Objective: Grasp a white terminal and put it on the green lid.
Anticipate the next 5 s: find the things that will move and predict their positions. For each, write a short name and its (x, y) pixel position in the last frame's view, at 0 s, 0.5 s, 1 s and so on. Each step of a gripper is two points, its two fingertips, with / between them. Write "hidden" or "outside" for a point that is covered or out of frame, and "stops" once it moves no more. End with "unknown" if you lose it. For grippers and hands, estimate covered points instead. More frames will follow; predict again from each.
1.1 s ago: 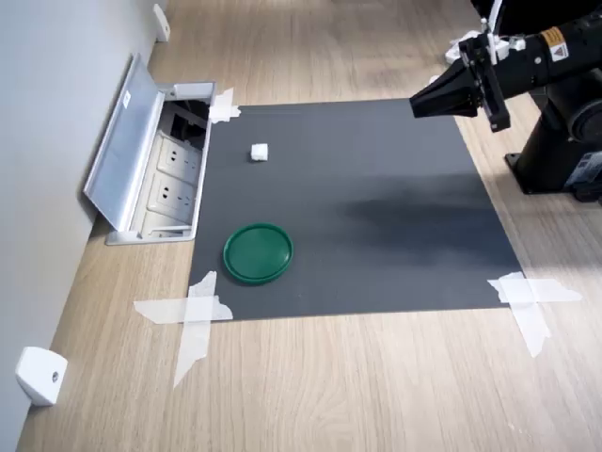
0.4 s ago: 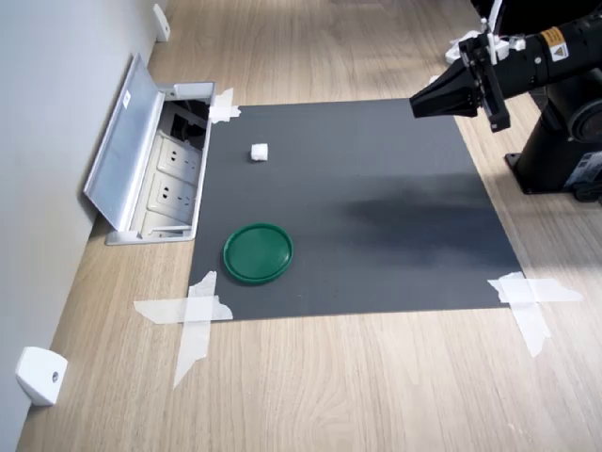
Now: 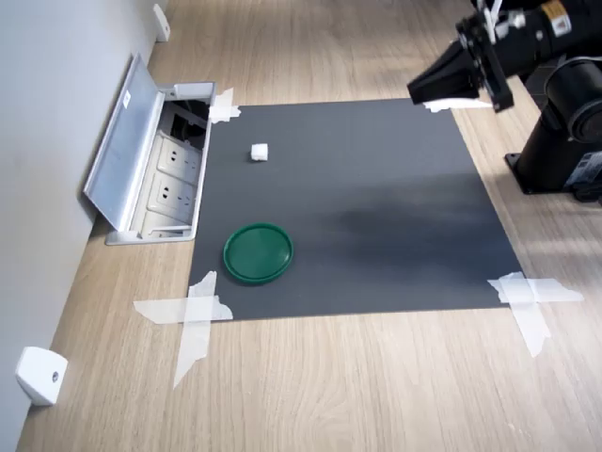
white terminal block: (260, 152) (260, 152) (260, 152) (260, 152) (260, 152) (260, 152) hidden hidden hidden (253, 163) (254, 216)
gripper: (414, 102)/(414, 102) (370, 84)/(370, 84) (337, 59)/(337, 57) (297, 53)/(292, 26) (270, 95)/(268, 70) (256, 135)/(255, 109) (258, 153)/(258, 125) (262, 167)/(261, 139) (264, 159)/(262, 146) (251, 163)/(241, 148) (263, 230)/(243, 215)

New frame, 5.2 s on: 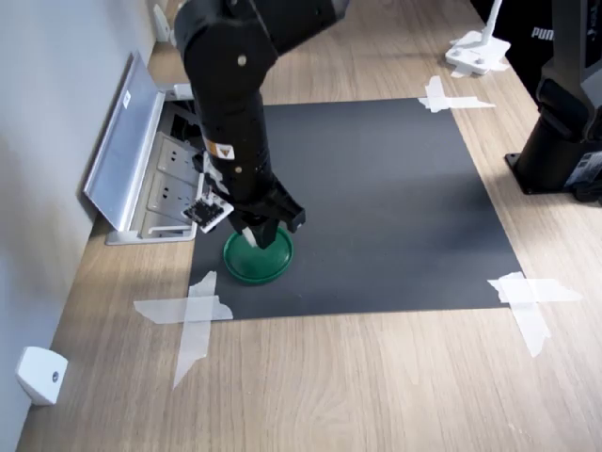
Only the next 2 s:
gripper: (266, 239)/(247, 224) (270, 248)/(251, 234) (262, 233)/(224, 200) (273, 71)/(263, 59) outside

